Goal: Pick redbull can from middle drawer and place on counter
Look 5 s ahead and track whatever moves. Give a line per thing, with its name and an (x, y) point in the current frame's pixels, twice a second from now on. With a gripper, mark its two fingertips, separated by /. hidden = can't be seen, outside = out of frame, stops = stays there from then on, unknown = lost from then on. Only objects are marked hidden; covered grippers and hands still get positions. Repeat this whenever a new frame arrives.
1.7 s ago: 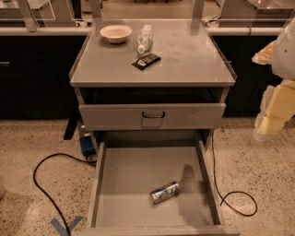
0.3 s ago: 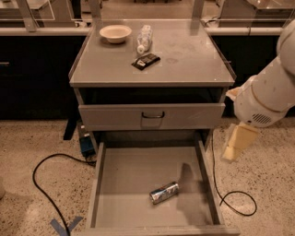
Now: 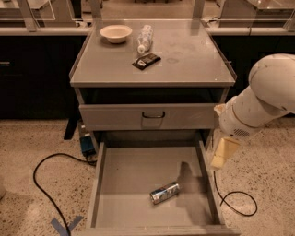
gripper with yellow fingers: (214, 167)/(215, 108) (210, 171)/(212, 112) (199, 182)/(202, 125) (184, 196)/(189, 143) (169, 211)/(177, 162) (169, 212)/(176, 163) (167, 213)/(173, 165) (164, 213)/(167, 166) (162, 212)/(165, 168) (161, 212)/(164, 171) (161, 212)/(163, 175)

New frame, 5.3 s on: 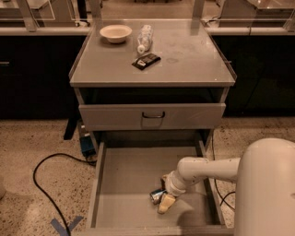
blue and silver Red Bull can: (165, 193) (164, 194) (164, 194) (172, 175) (180, 156) (184, 134) (180, 106) (178, 91) (177, 86) (179, 67) (179, 51)
gripper with yellow fingers: (160, 212)/(163, 177) (160, 204)/(162, 184) (162, 201)/(164, 185) (169, 182)/(171, 166) (177, 164)/(178, 147) (180, 143)/(182, 124) (175, 115)/(178, 95) (175, 100)/(177, 81) (174, 96)/(176, 76) (174, 77)/(177, 56) (174, 60)/(176, 41)

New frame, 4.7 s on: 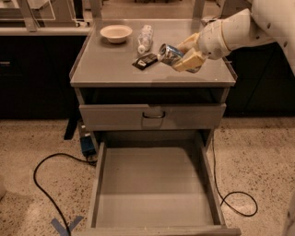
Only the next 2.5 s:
blue and silver Red Bull can: (179, 58) (179, 47) (174, 49) (169, 57) (170, 59) (170, 59)
gripper with yellow fingers: (174, 68)/(177, 48) (173, 56)/(176, 37) (169, 57)/(172, 40) (165, 64)/(168, 48) stops

